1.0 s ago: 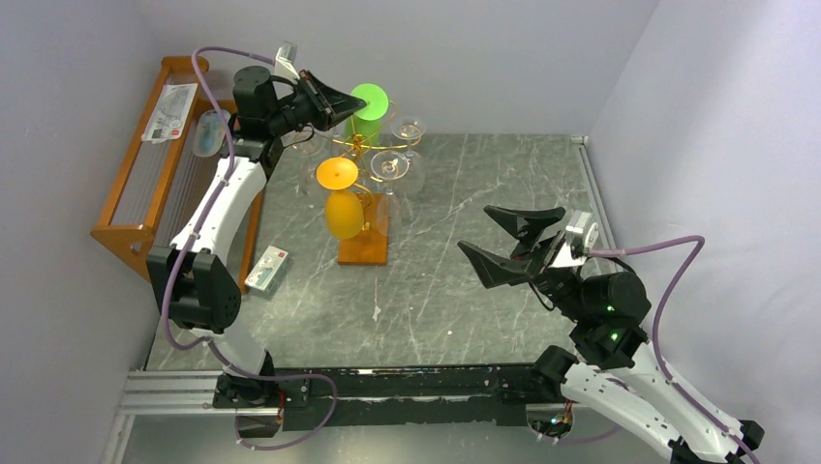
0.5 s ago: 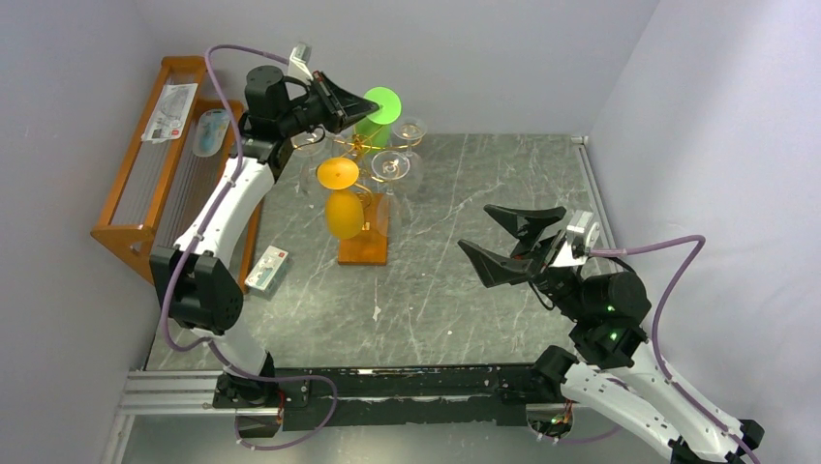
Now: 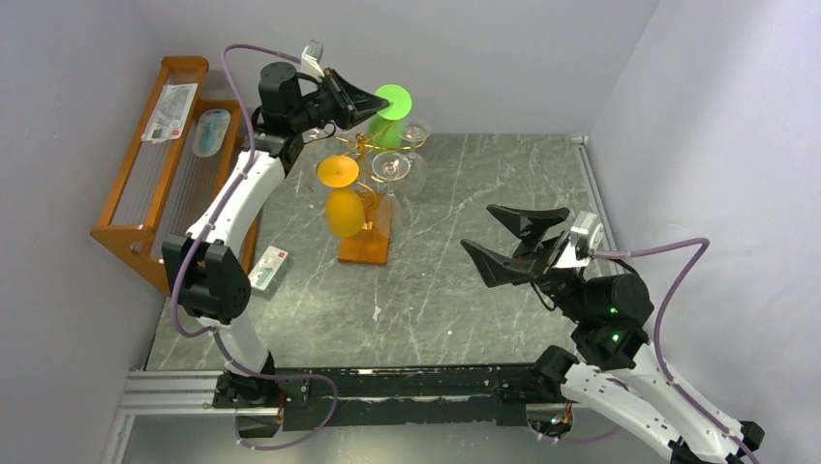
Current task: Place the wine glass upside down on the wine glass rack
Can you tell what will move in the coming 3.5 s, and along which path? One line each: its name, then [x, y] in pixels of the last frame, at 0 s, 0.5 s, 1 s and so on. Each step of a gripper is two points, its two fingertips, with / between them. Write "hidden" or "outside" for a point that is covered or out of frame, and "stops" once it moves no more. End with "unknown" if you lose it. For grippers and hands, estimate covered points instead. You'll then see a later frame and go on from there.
robot's left gripper: [391, 104]/[391, 104] [394, 102]/[394, 101] [394, 94]/[394, 94] [387, 93]/[387, 93] [374, 97]/[378, 93] [364, 104]/[372, 98] [302, 104]/[334, 96] [220, 198]/[266, 191]
robot's right gripper: [463, 238]/[487, 206] [464, 237]/[489, 205] [468, 238]/[493, 206] [468, 239]/[493, 207] [465, 239]/[490, 207] [465, 238]/[489, 207] [472, 217]/[499, 195] [501, 202]/[536, 204]

